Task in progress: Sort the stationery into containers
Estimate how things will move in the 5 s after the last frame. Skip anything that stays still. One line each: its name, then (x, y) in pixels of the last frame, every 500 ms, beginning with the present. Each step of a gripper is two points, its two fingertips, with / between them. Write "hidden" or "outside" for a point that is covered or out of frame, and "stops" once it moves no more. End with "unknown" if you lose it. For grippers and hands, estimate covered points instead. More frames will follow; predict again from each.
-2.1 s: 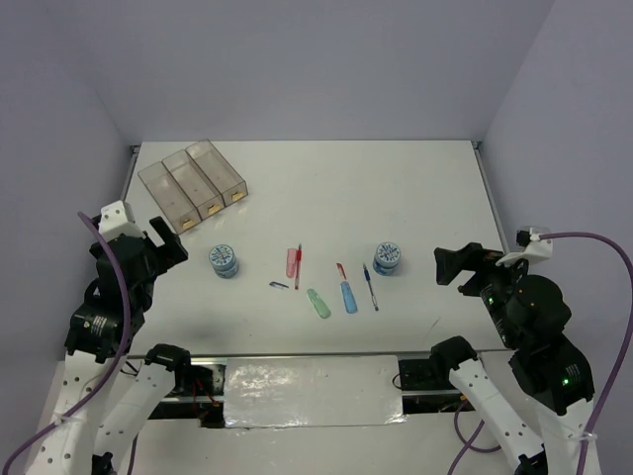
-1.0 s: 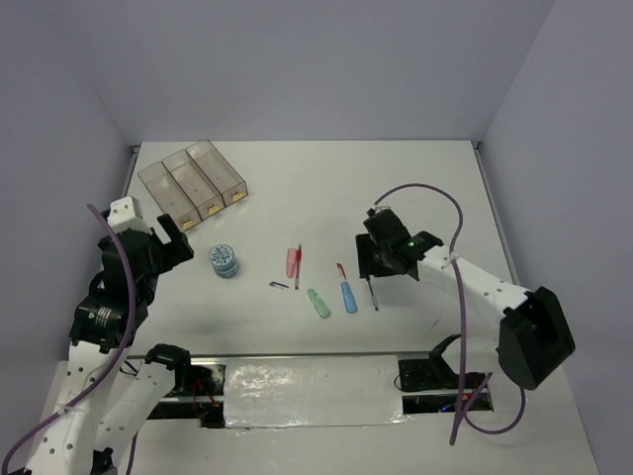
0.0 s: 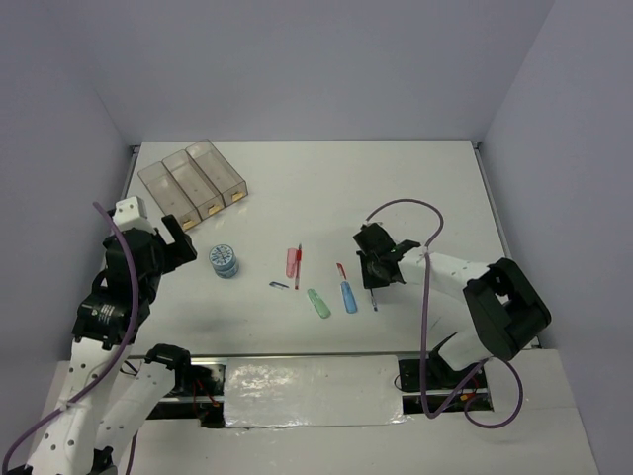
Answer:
blue pen: (371, 287) (366, 279) (389, 276) (395, 280) stops
robot's left gripper: (151, 249)/(188, 235) (183, 257)/(214, 239) (255, 284)/(283, 261) (263, 284)/(285, 260) (263, 295)/(283, 272) (264, 296)/(277, 282) (268, 292)/(274, 286) (271, 290)/(282, 279) (269, 292)/(279, 282) (259, 296)/(270, 286) (260, 296)/(264, 293)
robot's right gripper: (370, 285)/(370, 285) (366, 276)/(366, 276) (389, 270)/(389, 270) (395, 273)/(395, 273) stops

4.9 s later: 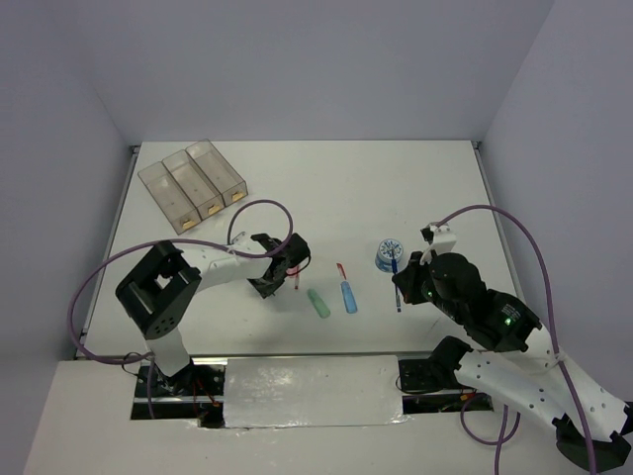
blue pen: (396, 281) (383, 284) (336, 298) (305, 309) (300, 292) (300, 288) stops
blue pen cap: (272, 290) hidden (276, 254) (284, 243) (289, 244) stops
robot's left gripper: (260, 296)/(265, 291) (263, 293)/(267, 290) (273, 253)/(277, 251) (282, 241)/(285, 240) (287, 243)/(290, 242) stops
robot's right gripper: (394, 275)/(394, 275) (384, 279)/(384, 279) (333, 295)/(333, 295) (302, 305)/(302, 305) (297, 285)/(297, 285) (298, 281)/(298, 281) stops

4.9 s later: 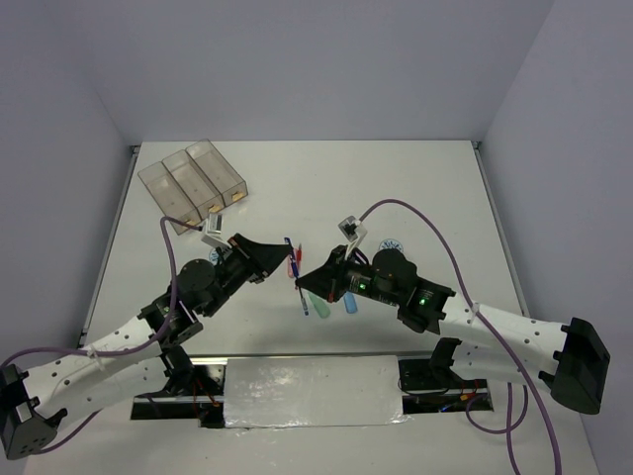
blue pen: (299, 285) (301, 282) (303, 279) (305, 276) (303, 269) (299, 266) (294, 266) (291, 276) (292, 286) stops
blue pen cap: (290, 247) (292, 247) (294, 246) (296, 244) (291, 238) (286, 237) (280, 239) (276, 250) (275, 260) (274, 262) hidden
robot's left gripper: (288, 246)/(290, 245) (291, 248)/(293, 247) (293, 246)/(295, 245) (295, 245)/(297, 245) (292, 240)/(294, 239) (289, 236)/(291, 236) (278, 246)/(291, 246) (264, 233)/(281, 244) (294, 249)/(301, 261) (291, 250)/(298, 265) (293, 255)/(295, 259)
robot's right gripper: (297, 279)/(297, 279) (298, 273)/(298, 273) (302, 269)/(302, 269) (303, 267)/(303, 267) (301, 259)/(301, 259) (298, 255)/(298, 255) (291, 263)/(291, 263) (289, 271)/(289, 271) (291, 283)/(291, 283) stops

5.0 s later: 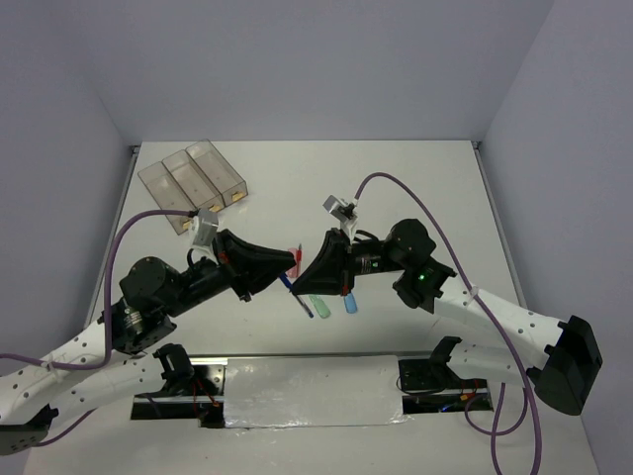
blue pen: (293, 290) (291, 285) (287, 276) (285, 273) (279, 269) (264, 244) (223, 175) (223, 156) (226, 149) (225, 145) (228, 139)
blue pen cap: hidden hidden (269, 253) (268, 252) (262, 244) (247, 220) (207, 158) (209, 139) (215, 130) (216, 125) (221, 118)
robot's left gripper: (294, 255)/(295, 259) (295, 250)/(297, 254) (289, 239)/(290, 243) (283, 234)/(283, 238) (293, 236)/(311, 255) (195, 205)/(225, 203) (160, 255)/(199, 252) (172, 256)/(210, 258) (173, 257)/(211, 259) (174, 250)/(213, 246) (174, 250)/(210, 243)
robot's right gripper: (291, 287)/(291, 287) (290, 283)/(290, 283) (285, 272)/(285, 272) (281, 265)/(281, 265) (280, 267)/(280, 267) (269, 251)/(269, 251) (216, 164)/(216, 164) (224, 152)/(224, 152) (228, 147)/(228, 147) (230, 153)/(230, 153) (227, 139)/(227, 139)

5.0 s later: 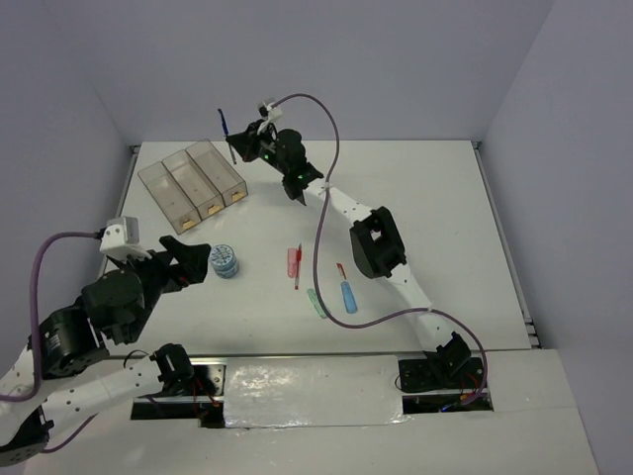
blue pen: (228, 139) (231, 153) (227, 150) (223, 156) (222, 175) (222, 183) stops
blue pen cap: (222, 118) (226, 133) (223, 130) (221, 136) (214, 163) (211, 175) stops
robot's left gripper: (174, 250)/(209, 243) (170, 255)/(204, 248) (164, 255)/(196, 249) (153, 254)/(185, 248) (134, 258)/(165, 252) (150, 255)/(187, 247) (201, 258)/(239, 254) (265, 279)/(295, 281) (290, 276)/(310, 277) (291, 281)/(307, 282) (292, 274)/(307, 275)
robot's right gripper: (227, 139)/(227, 139) (231, 155)/(231, 155) (227, 149)/(228, 149) (223, 152)/(225, 151) (214, 153)/(232, 145) (241, 160)/(269, 150) (314, 221)/(347, 214) (364, 236)/(399, 233) (372, 253)/(407, 249) (369, 260)/(403, 255) (369, 261)/(403, 255)

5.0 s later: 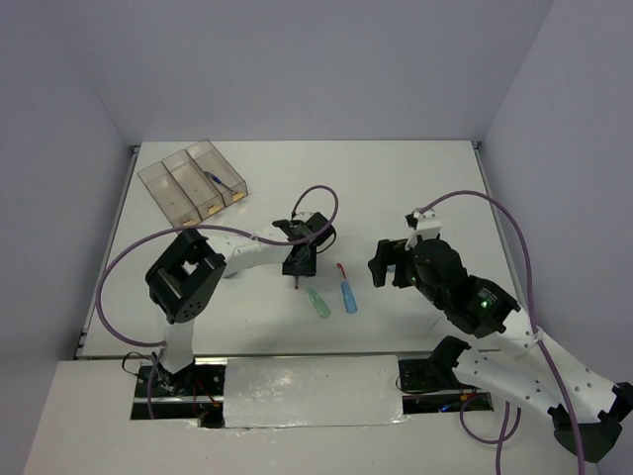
red pen: (298, 266) (301, 266) (302, 254) (267, 234) (236, 251) (236, 251) (236, 251) (258, 257) (292, 264) (321, 271) (321, 270)
red pen cap: (341, 271) (341, 271) (341, 271) (341, 271) (341, 271) (343, 271) (335, 256) (329, 234) (333, 229) stops
robot's left gripper: (292, 273)/(307, 274) (300, 272)/(301, 272) (302, 259)/(303, 259) (264, 243)/(264, 243) (235, 262)/(236, 262) (235, 262)/(235, 262) (235, 262)/(236, 262) (271, 271)/(271, 271) (314, 281)/(314, 281) (318, 282)/(318, 282) (319, 280)/(319, 280)
robot's right gripper: (369, 261)/(402, 255) (363, 262)/(395, 255) (348, 259)/(376, 255) (334, 262)/(354, 258) (335, 265)/(347, 262) (342, 266)/(342, 266) (335, 250)/(335, 250) (336, 201)/(336, 201) (346, 213)/(346, 213) (342, 216)/(342, 216) (339, 217)/(339, 217)

